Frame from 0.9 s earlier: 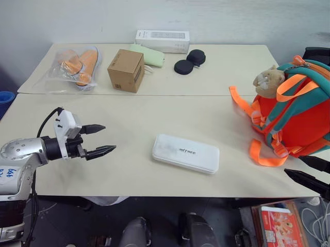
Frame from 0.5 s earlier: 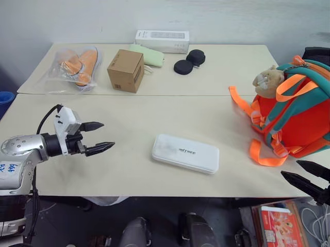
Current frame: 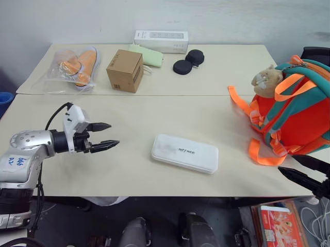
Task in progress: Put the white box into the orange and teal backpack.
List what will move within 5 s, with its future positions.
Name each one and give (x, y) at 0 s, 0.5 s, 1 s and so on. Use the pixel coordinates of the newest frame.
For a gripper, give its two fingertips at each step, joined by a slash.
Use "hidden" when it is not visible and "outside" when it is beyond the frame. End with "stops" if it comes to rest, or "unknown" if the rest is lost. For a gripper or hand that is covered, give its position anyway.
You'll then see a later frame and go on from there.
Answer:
white flat box: (186, 153) (186, 153) (188, 153) (187, 153) (186, 152) (187, 152) (189, 147) (185, 130) (164, 105) (151, 91) (148, 91)
orange and teal backpack: (296, 110) (296, 110) (296, 110) (296, 110) (296, 110) (296, 110) (296, 110) (296, 109) (294, 107) (292, 103) (289, 98)
tan plush keychain: (269, 83) (269, 83) (269, 83) (269, 83) (269, 83) (269, 83) (269, 83) (269, 82) (267, 79) (270, 71) (264, 67)
left gripper: (111, 126)/(120, 142) (141, 144)/(142, 146) (155, 147)/(156, 148) (159, 147)/(157, 149) (162, 147)/(159, 149) (168, 147)/(162, 149) (170, 144)/(166, 146) (164, 132)/(160, 134) (149, 111)/(145, 115) (139, 99)/(136, 103) (137, 98)/(133, 103)
right gripper: (292, 156)/(277, 167) (233, 158)/(233, 161) (222, 155)/(222, 156) (221, 155)/(221, 157) (220, 156)/(220, 157) (219, 155)/(219, 157) (219, 157)/(219, 158) (227, 150)/(227, 152) (256, 117)/(258, 122) (257, 108)/(259, 115) (252, 92)/(253, 99)

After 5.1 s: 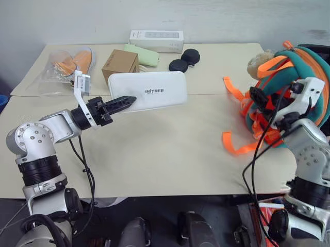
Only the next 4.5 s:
white flat box: (148, 92) (143, 79) (136, 67) (141, 64) (163, 82) (194, 100) hidden hidden hidden hidden
orange and teal backpack: (288, 97) (277, 94) (264, 94) (242, 96) (240, 103) (238, 109) (234, 110) stops
tan plush keychain: (262, 66) (249, 65) (230, 69) (209, 81) (210, 94) (209, 106) (199, 109) (202, 104) (198, 99) (181, 93)
left gripper: (137, 98)/(133, 103) (131, 86)/(128, 92) (123, 75)/(120, 81) (126, 70)/(124, 77) (147, 82)/(147, 91) (175, 94)/(178, 105) (201, 101)/(202, 111) (175, 79)/(179, 108) (185, 86)/(189, 106) (179, 90)/(183, 101)
right gripper: (251, 89)/(252, 95) (238, 86)/(240, 90) (223, 90)/(226, 93) (220, 111)/(224, 111) (228, 127)/(232, 126) (230, 140)/(234, 138) (218, 143)/(222, 140) stops

